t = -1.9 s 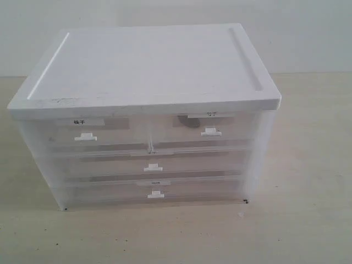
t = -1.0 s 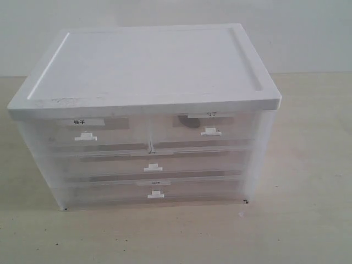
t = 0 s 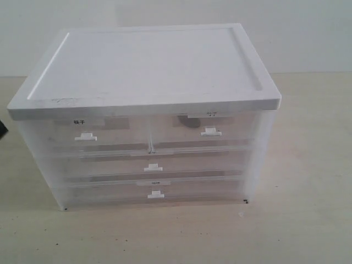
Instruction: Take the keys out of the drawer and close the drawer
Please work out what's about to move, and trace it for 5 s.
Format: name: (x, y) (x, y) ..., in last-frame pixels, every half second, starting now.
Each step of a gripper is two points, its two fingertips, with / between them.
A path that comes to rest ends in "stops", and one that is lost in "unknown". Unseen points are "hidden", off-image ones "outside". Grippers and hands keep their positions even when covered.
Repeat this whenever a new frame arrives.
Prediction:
bunch of keys with blue fob: (198, 116) (198, 116) (198, 116) (198, 116) (198, 116) (198, 116) (198, 116) (198, 116) (200, 109) (204, 113) (206, 120)
small clear plastic drawer: (203, 118) (203, 118) (203, 118) (203, 118) (203, 118) (203, 118) (203, 118) (203, 118) (206, 113) (210, 120) (214, 129)
robot's left gripper: outside (58, 149)/(60, 150) (66, 144)/(68, 145) (66, 143)/(67, 144) (69, 147)/(71, 149) stops
robot's right gripper: outside (297, 10)/(297, 10) outside outside (223, 27)/outside (284, 71)/(297, 41) (218, 163)/(217, 134) (211, 154)/(209, 128) (213, 142)/(214, 120) (215, 142)/(215, 141) (222, 161)/(222, 160)

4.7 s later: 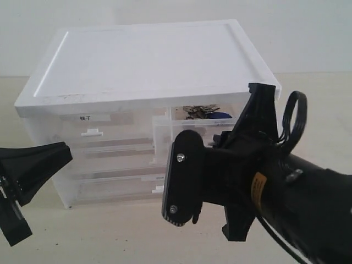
bunch of keys with blue fob: (206, 114) (206, 123) (206, 130) (206, 130) (206, 130) hidden hidden hidden hidden hidden (219, 169)
small clear plastic drawer: (212, 123) (215, 132) (217, 140) (217, 140) (217, 140) (218, 141) (221, 146) (234, 163) (237, 173) (238, 177) (238, 177)
white plastic drawer cabinet: (149, 109) (149, 109) (149, 109) (149, 109) (149, 109) (149, 109) (151, 111) (157, 117) stops
robot's left gripper: (70, 149)/(72, 150) (70, 149)/(72, 150) (70, 149)/(72, 150) (70, 149)/(72, 150) (75, 155)/(76, 157) (75, 156)/(76, 157) (75, 156)/(76, 158) (73, 154)/(75, 156) (72, 153)/(73, 155) stops
robot's right gripper: (218, 145)/(218, 143) (214, 166)/(214, 165) (199, 189)/(213, 140) (222, 155)/(244, 105) (225, 159)/(230, 114) (212, 167)/(213, 124) (217, 159)/(216, 156) (231, 183)/(231, 180) (231, 209)/(228, 198) (222, 208)/(218, 158) (209, 164)/(236, 128)

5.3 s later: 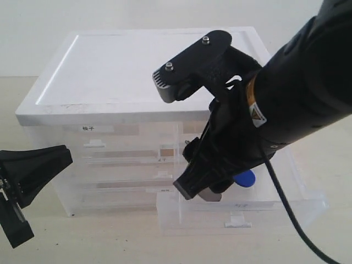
bunch of keys with blue fob: (219, 169) (220, 171) (224, 171) (231, 171) (231, 172) (231, 173) (233, 166) (232, 131) (191, 104) (157, 127) (139, 156)
robot's left gripper: (71, 152)/(72, 154) (71, 153)/(73, 154) (71, 153)/(73, 154) (71, 153)/(73, 154) (72, 153)/(73, 155) (72, 154)/(74, 155) (72, 154)/(74, 156) (72, 154)/(74, 156) (73, 154)/(74, 155) (23, 128)/(25, 131) outside
robot's right gripper: (195, 172)/(228, 141) (193, 183)/(224, 154) (212, 166)/(218, 159) (227, 126)/(227, 126) (219, 171)/(247, 138) (218, 177)/(245, 148) (228, 170)/(236, 160) (236, 121)/(238, 119) (193, 63)/(196, 60) (147, 104)/(149, 101) (127, 145)/(129, 143)

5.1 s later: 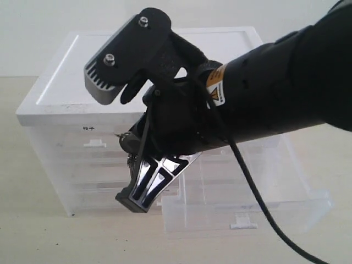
bunch of keys with blue fob: (136, 160) (140, 175) (139, 180) (132, 182) hidden (155, 246) stops
robot's left gripper: outside outside outside outside outside (10, 192)/(12, 195) (61, 247)/(62, 251) (87, 255)/(88, 258) outside outside (138, 254)/(140, 256)
robot's right gripper: (126, 144)/(128, 142) (130, 162)/(131, 159) (130, 167)/(131, 164) (127, 170)/(128, 167) (120, 177)/(136, 147) (130, 92)/(153, 56) (147, 55)/(174, 16) (147, 54)/(175, 17) (147, 54)/(175, 16) (150, 60)/(177, 22) (151, 61)/(177, 23)

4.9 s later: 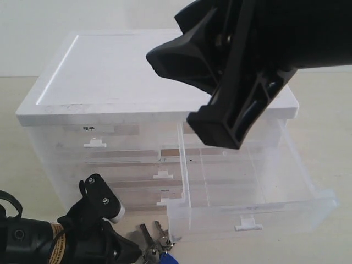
bunch of keys with blue fob: (155, 246) (155, 246) (155, 241) (154, 230) (153, 224) stops
small clear plastic drawer: (247, 178) (247, 178) (247, 178) (243, 177) (241, 176) (232, 172) (236, 155) (244, 144) (245, 145) (245, 146) (244, 139)
white plastic drawer cabinet: (157, 118) (157, 118) (157, 118) (157, 116) (157, 116) (157, 116) (162, 111) (167, 107) stops
robot's left gripper: (138, 255)/(140, 257) outside (156, 262)/outside (154, 236)/(155, 237) (147, 235)/(148, 237) (178, 228)/(179, 231) (193, 184)/(194, 186) (201, 172)/(203, 174) (128, 112)/(130, 115) (107, 120)/(109, 122) (107, 120)/(109, 122)
robot's right gripper: (151, 60)/(177, 23) (151, 61)/(178, 24) (151, 62)/(178, 26) (153, 67)/(180, 30) (167, 67)/(193, 32) (259, 33)/(259, 33) (246, 38)/(247, 38) (282, 15)/(282, 15) (281, 171)/(281, 171) (275, 183)/(275, 183) (275, 156)/(275, 155)

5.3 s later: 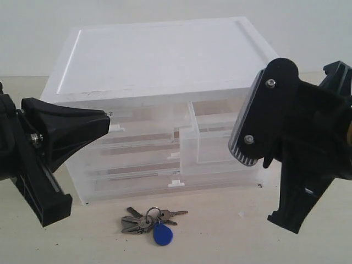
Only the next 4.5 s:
small clear plastic drawer: (242, 130) (241, 127) (241, 127) (238, 121) (231, 111) (228, 107) (228, 107) (227, 106) (227, 103) (227, 102)
robot's left gripper: (107, 120)/(109, 122) (107, 128)/(109, 130) (111, 135)/(112, 137) (111, 135)/(113, 137) (111, 135)/(113, 137) (111, 134)/(113, 136) (110, 141)/(112, 143) (110, 141)/(112, 143) (110, 141)/(112, 143) (107, 144)/(109, 146)
robot's right gripper: (262, 142)/(262, 142) (257, 123)/(257, 123) (252, 153)/(252, 153) (241, 143)/(241, 143) (232, 121)/(232, 121) (231, 116)/(231, 116) (206, 127)/(206, 126) (214, 141)/(214, 141) (224, 128)/(224, 128) (214, 102)/(214, 102)

